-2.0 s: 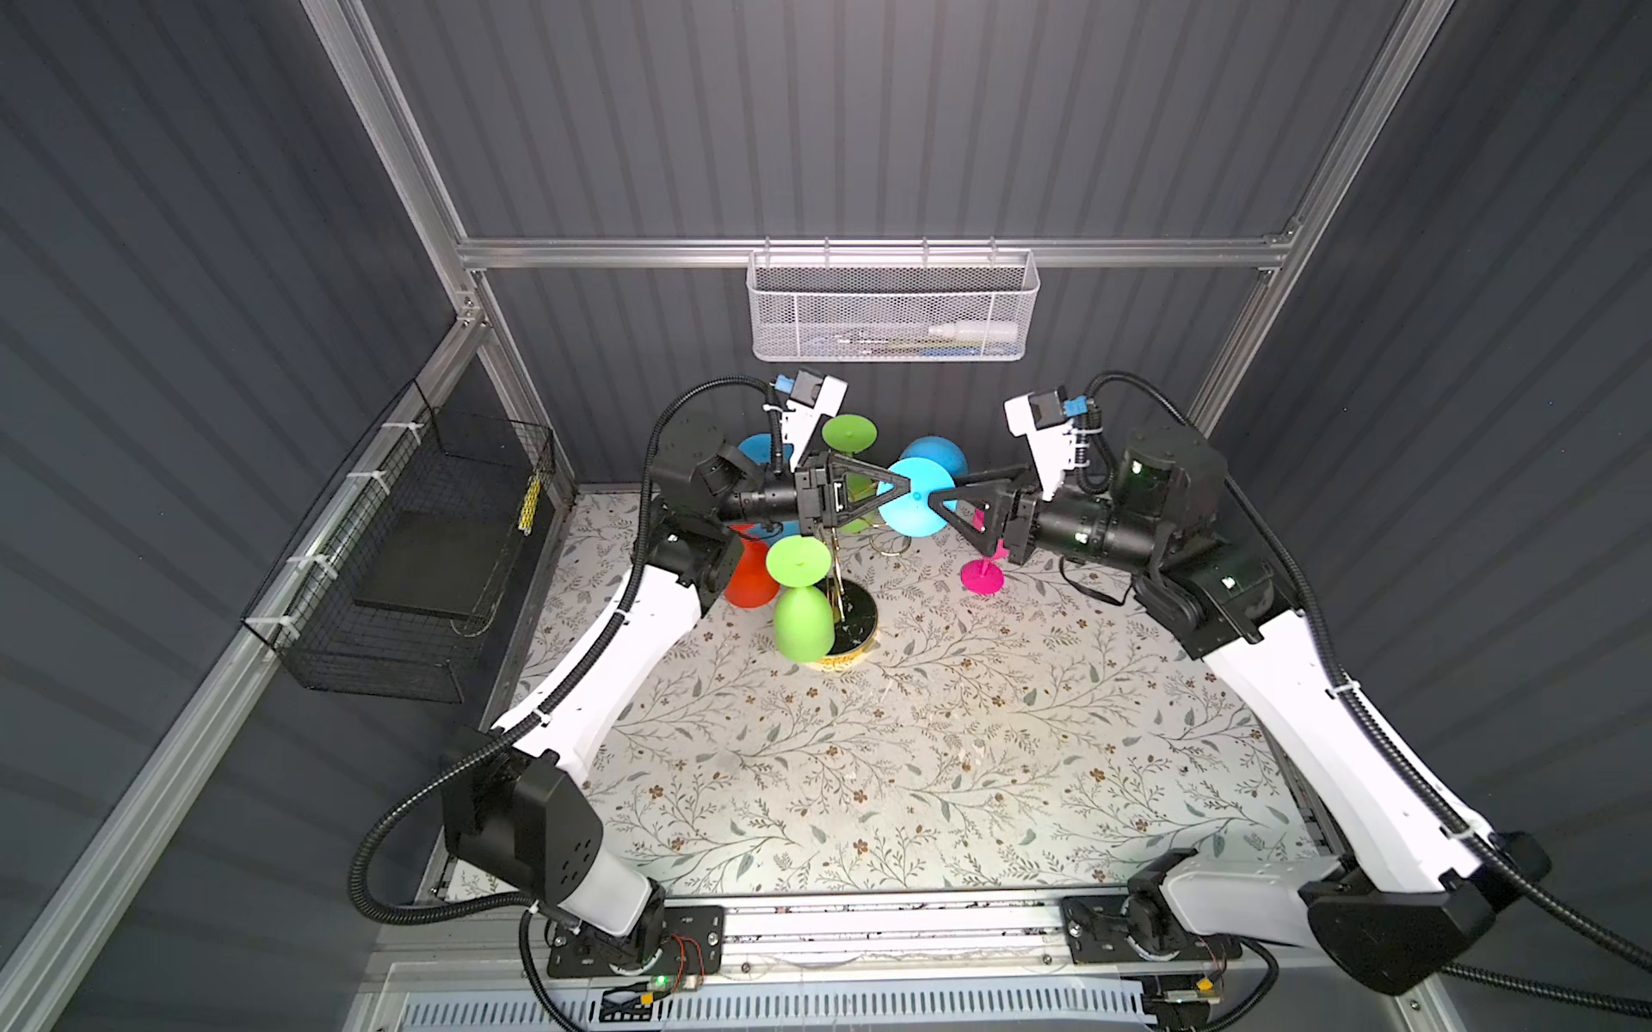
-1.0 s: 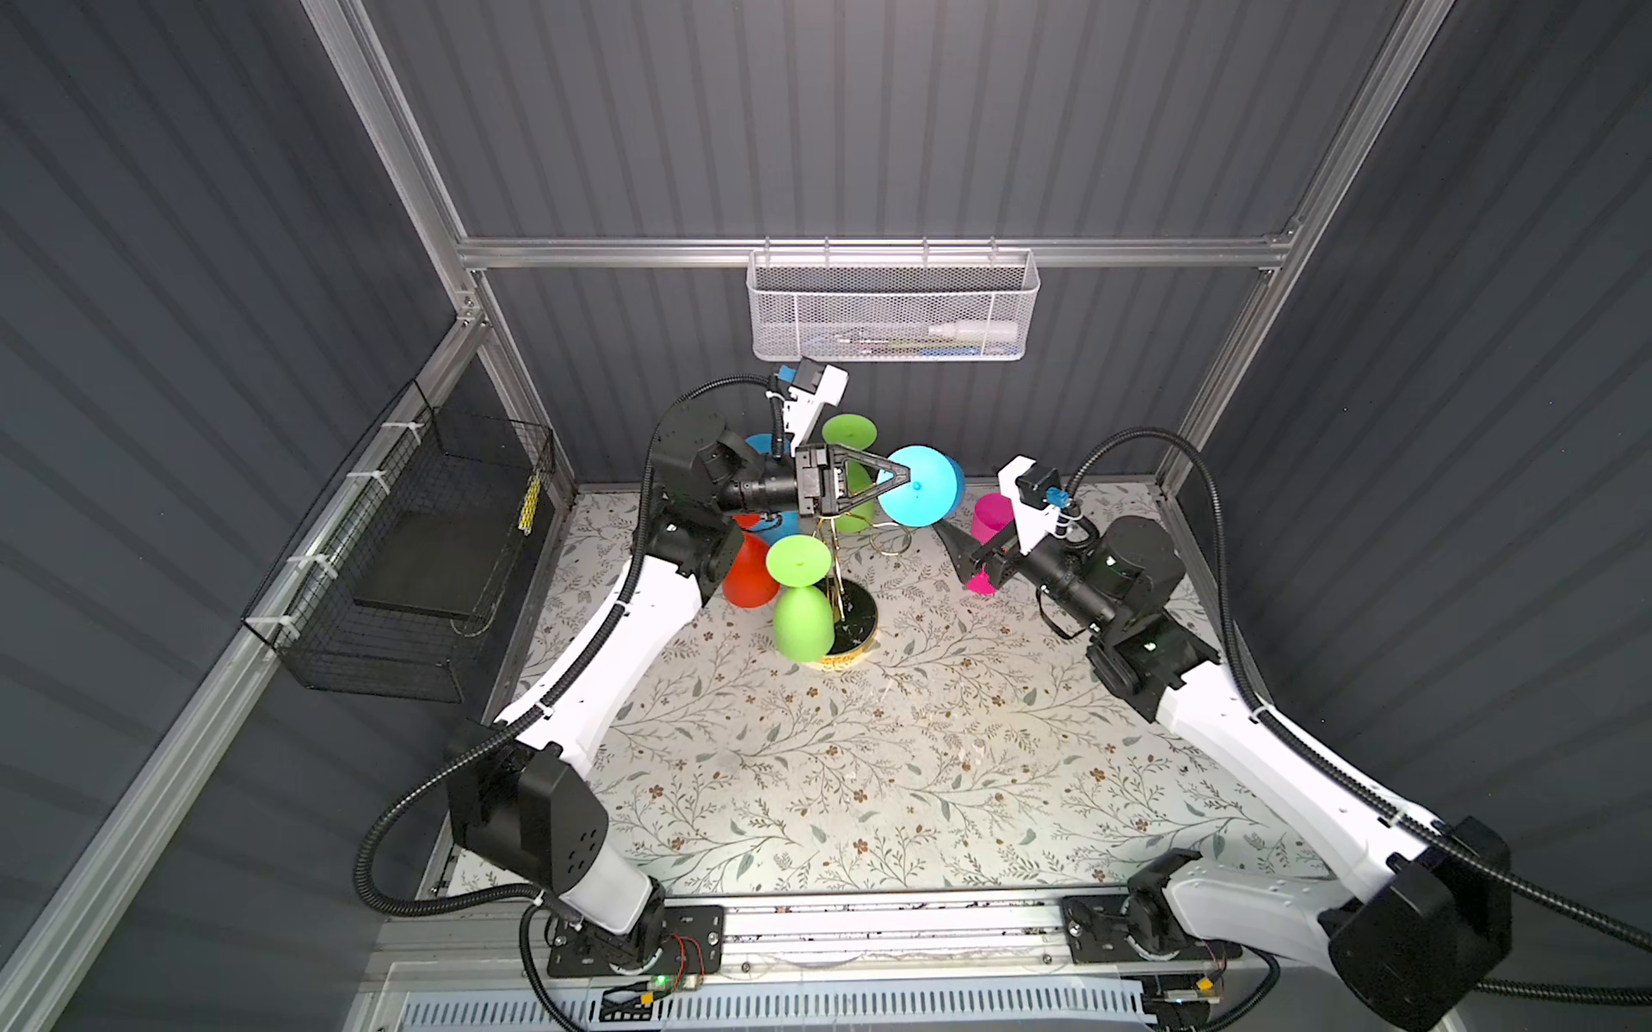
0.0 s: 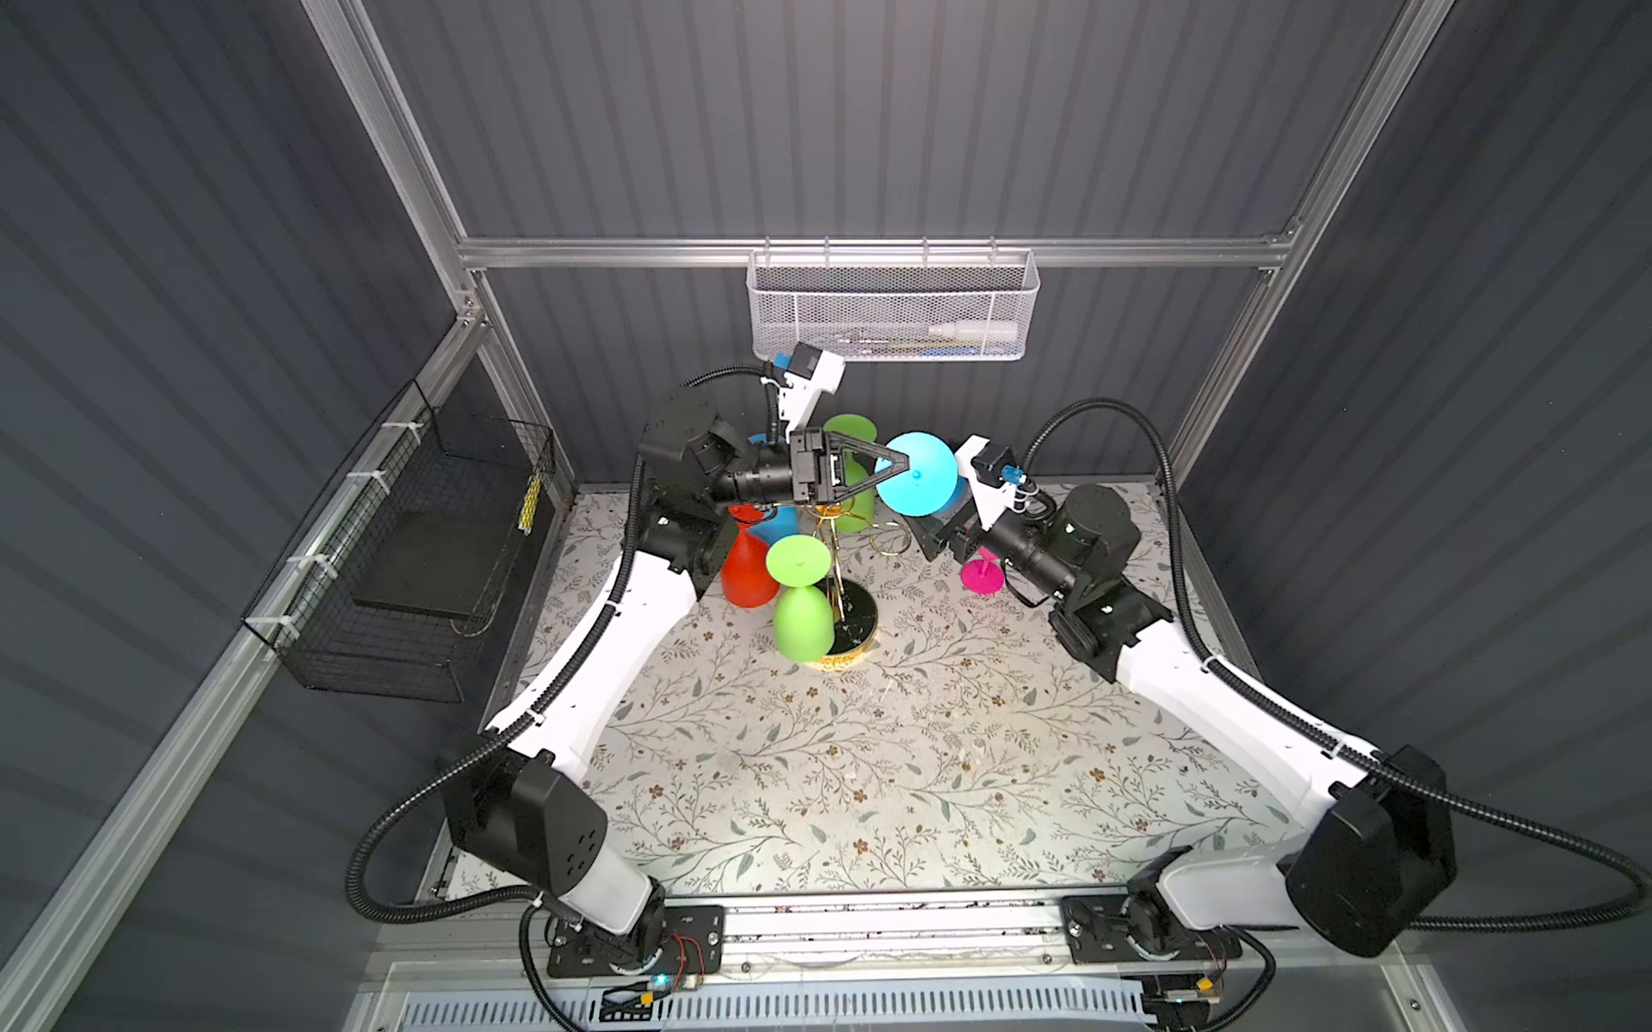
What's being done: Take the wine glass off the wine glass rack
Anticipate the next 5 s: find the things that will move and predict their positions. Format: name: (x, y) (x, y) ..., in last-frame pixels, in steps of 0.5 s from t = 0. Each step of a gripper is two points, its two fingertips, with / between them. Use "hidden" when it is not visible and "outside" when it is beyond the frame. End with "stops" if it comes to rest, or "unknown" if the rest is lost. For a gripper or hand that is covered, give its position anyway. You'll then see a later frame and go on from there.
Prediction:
blue wine glass: (929, 480) (927, 482) (941, 479) (986, 483) (989, 524) (976, 542) (962, 550) (953, 552) (947, 550) (942, 547) (940, 517)
robot's left gripper: (908, 465)/(908, 464) (908, 464)/(908, 464) (909, 469)/(909, 466) (882, 445)/(896, 457) (888, 444)/(913, 486) (897, 452)/(914, 497) (906, 458)/(921, 501) (915, 471)/(923, 497) (918, 485)/(920, 492) (908, 485)/(910, 488) (879, 468)/(880, 471)
robot's right gripper: (895, 496)/(948, 440) (892, 499)/(934, 451) (905, 495)/(948, 452) (951, 516)/(998, 479) (964, 558)/(1008, 532) (948, 570)/(990, 547) (933, 578)/(973, 555) (924, 580)/(964, 558) (918, 578)/(957, 556) (918, 576)/(961, 552) (963, 545)/(1005, 527)

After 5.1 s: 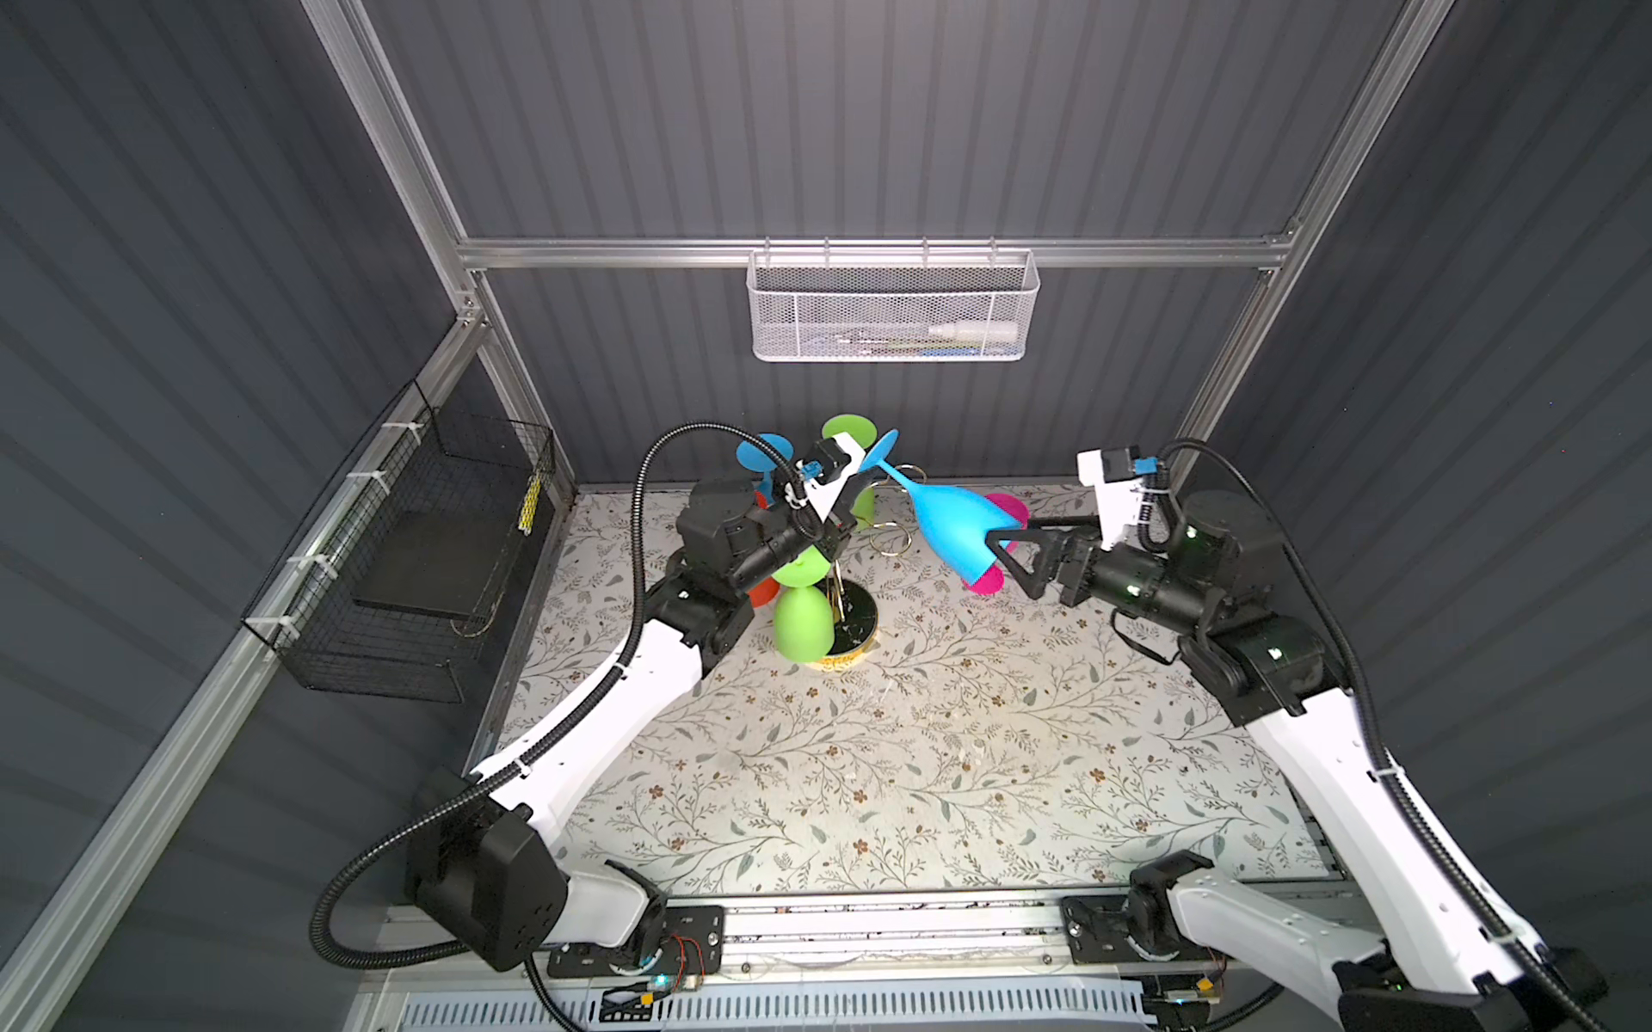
blue wine glass: (939, 511) (942, 508) (942, 506) (942, 503) (949, 488) (1041, 489) (1092, 570) (1085, 574) (1082, 530) (1070, 527) (1064, 531)
robot's left gripper: (873, 467)/(875, 469) (869, 476)/(871, 478) (868, 476)/(870, 477) (868, 476)/(869, 477) (842, 461)/(880, 485) (776, 454)/(838, 479) (708, 457)/(780, 474) (686, 467)/(762, 482) (678, 483)/(755, 496) (675, 487)/(752, 499) (653, 492)/(734, 491)
robot's right gripper: (985, 538)/(1024, 524) (1019, 527)/(1044, 525) (981, 528)/(996, 527) (985, 516)/(986, 516) (988, 511)/(988, 511) (1091, 493)/(1092, 493) (1141, 584)/(1142, 584) (1128, 574)/(1129, 574) (1123, 511)/(1123, 511) (1107, 518)/(1107, 518) (1089, 525)/(1105, 524)

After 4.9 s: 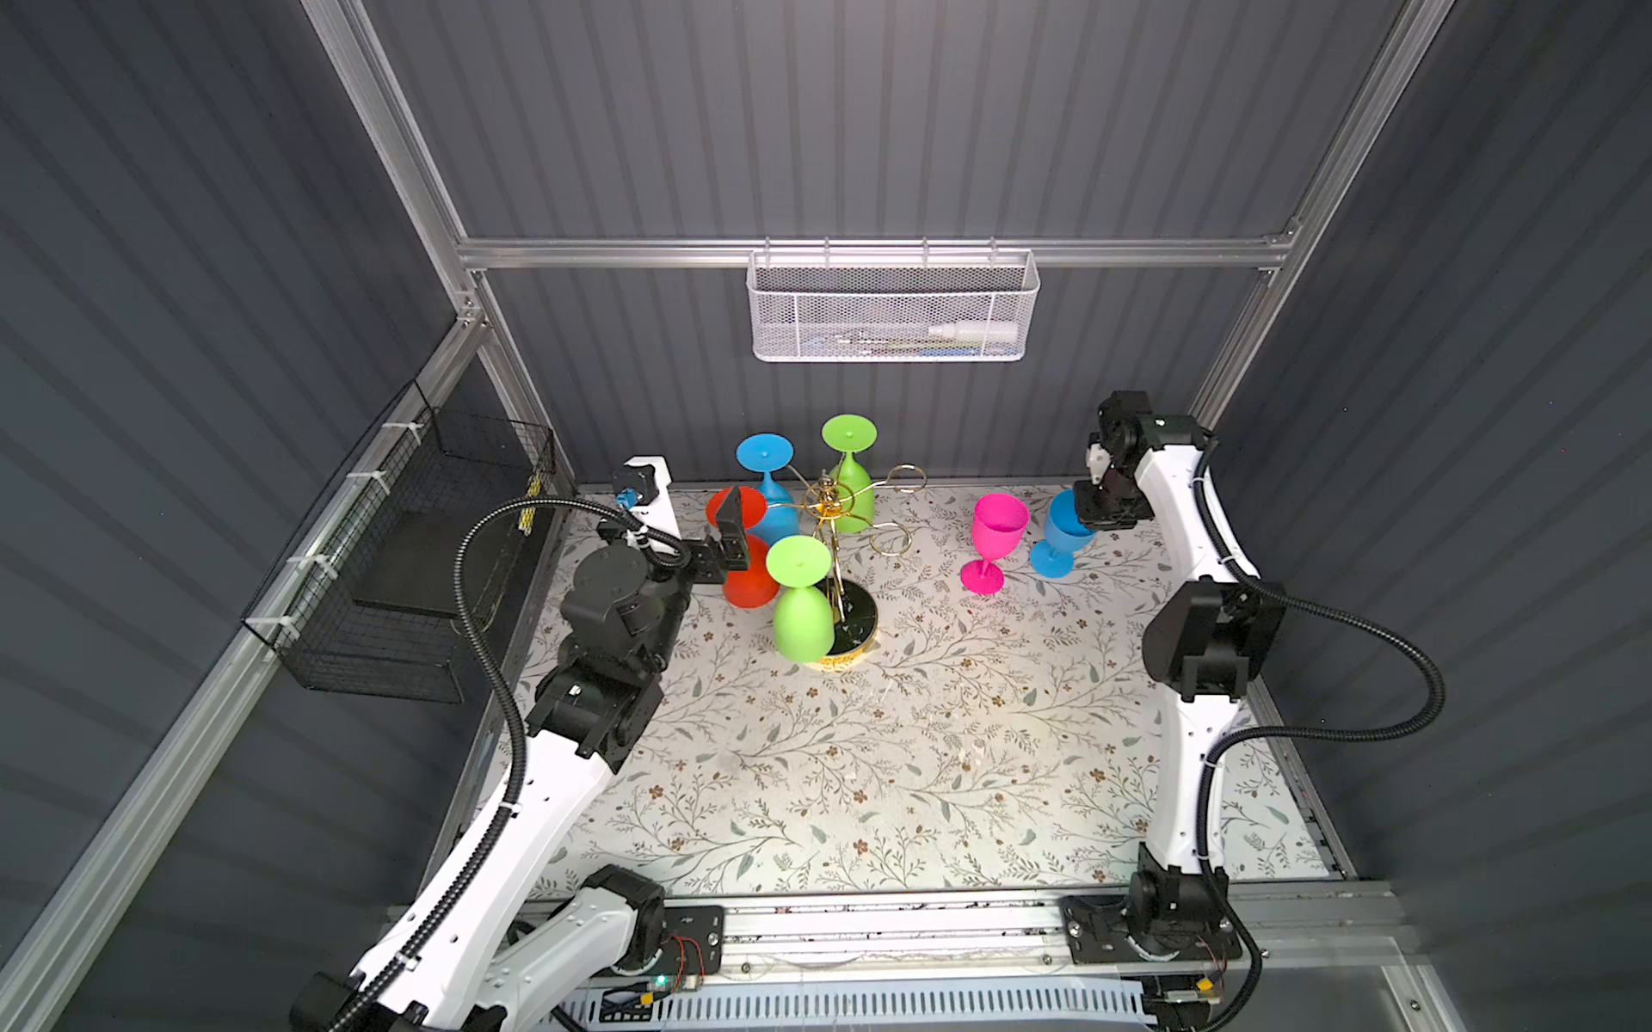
green wine glass: (803, 601) (803, 601) (803, 601) (803, 601) (803, 601) (802, 600) (796, 592) (789, 581) (786, 577) (788, 575) (795, 564)
robot's left gripper: (656, 491)/(737, 491) (656, 497)/(723, 488) (723, 542)/(755, 533) (758, 580)/(781, 567) (781, 575)/(801, 565) (780, 573)/(795, 566) (780, 567)/(789, 563) (783, 559)/(786, 557) (787, 553)/(788, 552) (788, 547)/(789, 547) (793, 534)/(794, 533)
robot's right gripper: (1093, 524)/(1103, 524) (1078, 486)/(1118, 491) (1074, 448)/(1113, 463) (1075, 455)/(1112, 470) (1076, 460)/(1114, 474) (1073, 467)/(1111, 481) (1072, 470)/(1109, 485) stops

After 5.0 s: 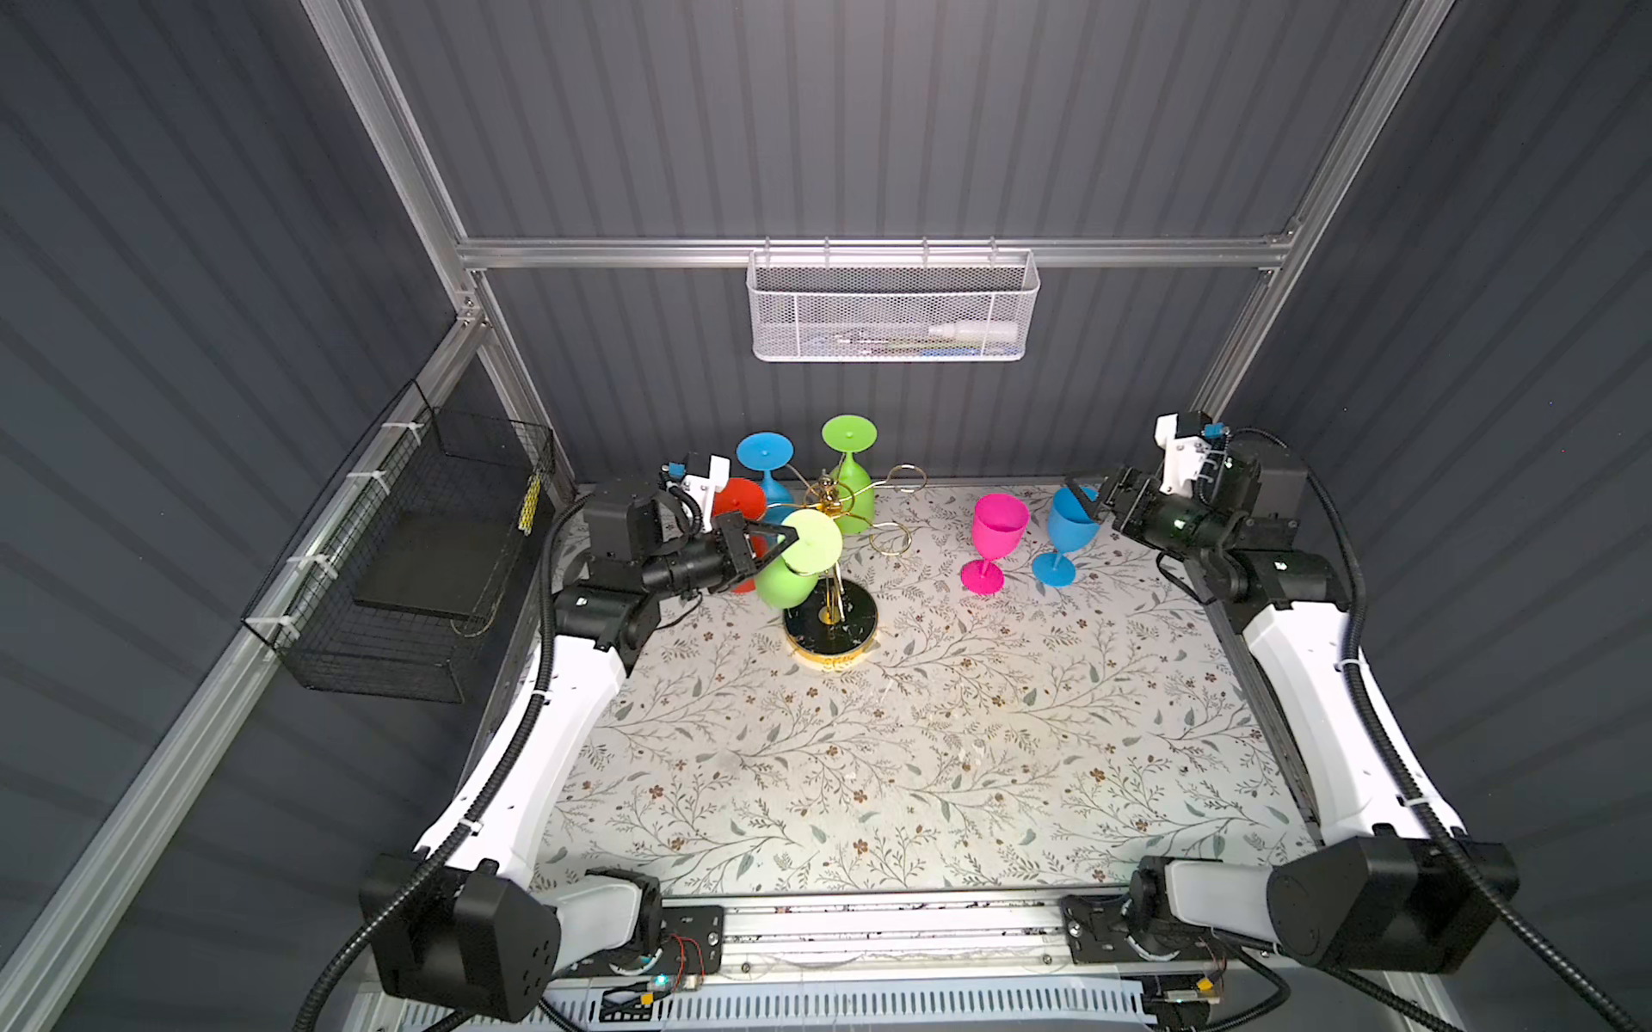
green wine glass: (795, 565) (798, 550) (790, 547) (774, 552) (766, 586) (774, 614) (810, 627) (842, 593) (862, 562) (872, 544) (878, 534)
red wine glass: (741, 539) (736, 542) (723, 547) (712, 551) (706, 539) (767, 531) (756, 550) stops
robot's left gripper: (793, 534)/(794, 534) (794, 520)/(794, 520) (787, 515)/(788, 514) (772, 524)/(772, 523) (767, 556)/(768, 556) (776, 588)/(777, 587) (801, 601)/(801, 600) (822, 565)/(822, 565) (833, 532)/(833, 532) (844, 515)/(844, 514) (847, 510)/(847, 509)
robot's right gripper: (1067, 478)/(1102, 492) (1070, 474)/(1106, 488) (1070, 473)/(1106, 487) (1069, 477)/(1106, 491) (1070, 477)/(1107, 490) (1069, 479)/(1106, 492) (1067, 482)/(1104, 495) (1005, 531)/(1040, 503) (942, 603)/(971, 536) (874, 584)/(906, 514) (852, 566)/(884, 497)

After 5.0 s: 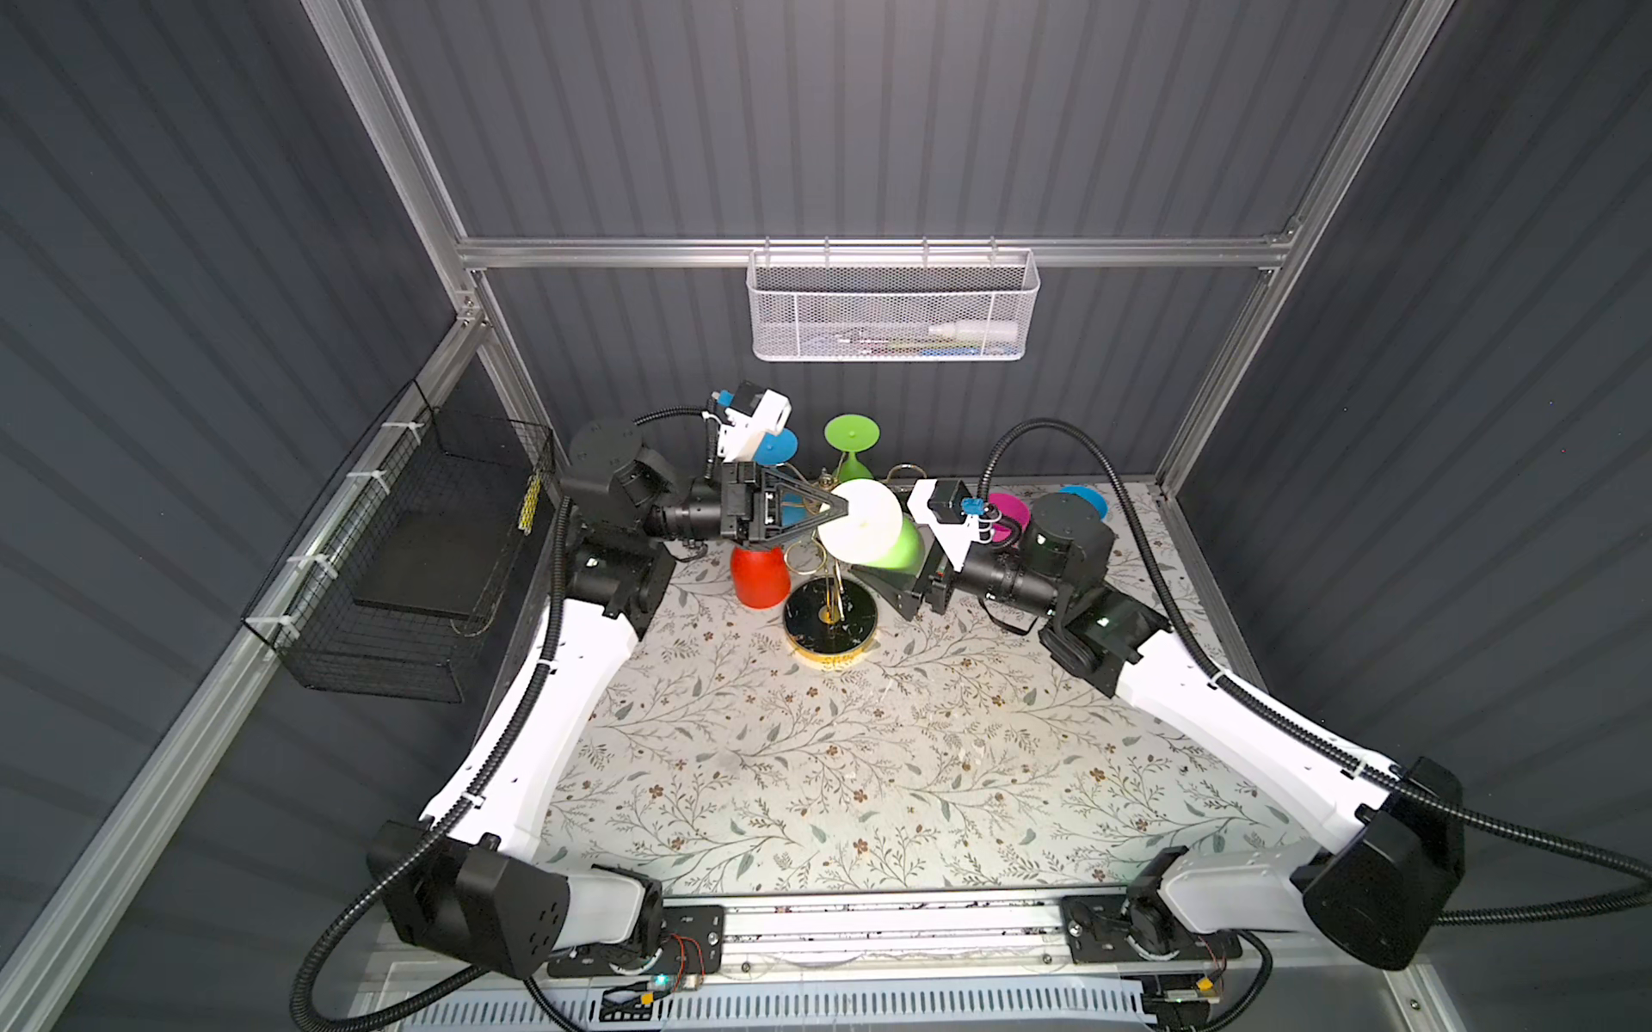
green wine glass: (878, 534) (880, 526) (883, 524) (943, 494) (965, 495) (949, 503) (925, 512) (916, 513) (917, 496) (918, 467) (919, 451)
robot's left gripper: (847, 510)/(847, 509) (849, 501)/(849, 500) (852, 494)/(851, 490) (851, 467)/(856, 466) (801, 434)/(831, 465) (852, 436)/(873, 482) (870, 432)/(884, 466) (882, 451)/(883, 453) (887, 451)/(889, 453) (854, 424)/(856, 425) (844, 431)/(845, 432)
robot's right gripper: (852, 566)/(884, 497) (852, 557)/(879, 502) (855, 556)/(883, 504) (907, 534)/(943, 496) (949, 520)/(988, 496) (928, 527)/(965, 506) (894, 539)/(929, 518) (894, 539)/(929, 517) (900, 540)/(936, 520) (1006, 489)/(1040, 475) (1006, 495)/(1032, 489)

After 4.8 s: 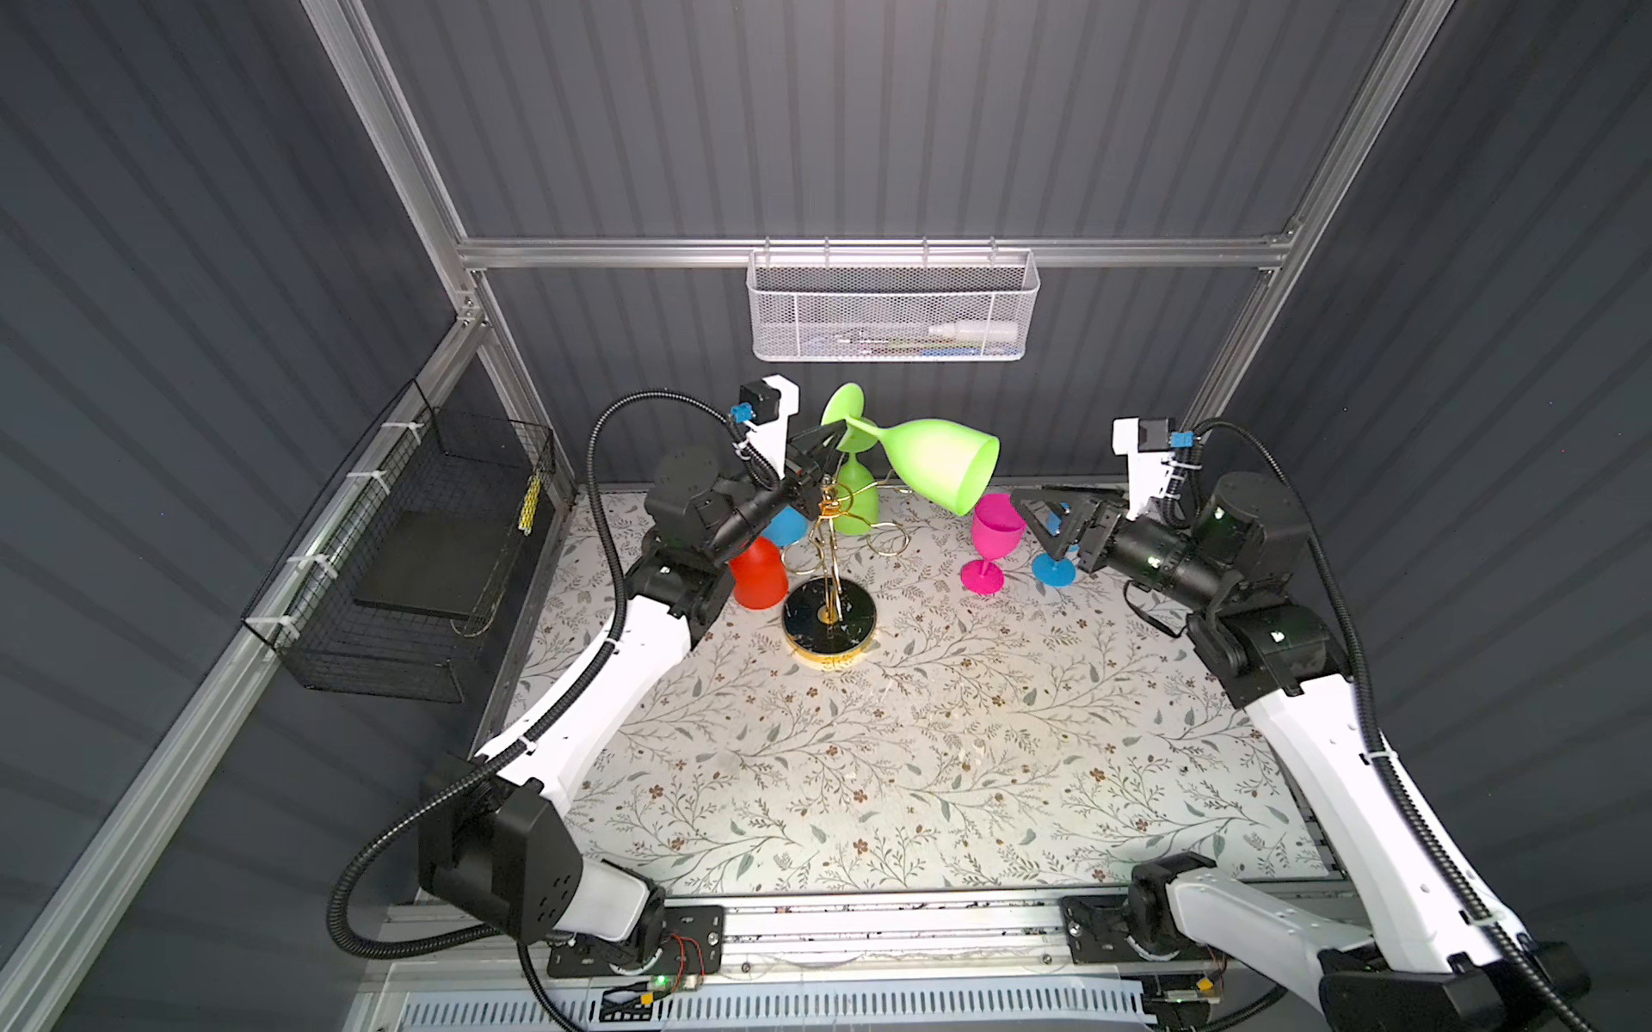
green wine glass: (919, 449) (919, 455) (977, 487) (1049, 525) (1121, 563) (1146, 595) (1156, 577) (1161, 532) (1147, 535) stops
robot's left gripper: (843, 423)/(845, 424) (844, 436)/(845, 437) (841, 439)/(842, 440) (798, 429)/(843, 447) (680, 430)/(757, 433) (640, 472)/(720, 468) (612, 491)/(697, 485) (609, 503)/(694, 499) (609, 510)/(695, 508) (610, 513)/(695, 511) (606, 530)/(682, 517)
robot's right gripper: (1010, 498)/(1039, 491) (974, 490)/(997, 487) (959, 472)/(959, 472) (1032, 456)/(1032, 456) (1176, 556)/(1177, 556) (1189, 614)/(1190, 614) (1201, 567)/(1202, 567) (1202, 515)/(1203, 515) (1182, 532)/(1183, 532) (1169, 529)/(1191, 533) (1175, 489)/(1220, 501)

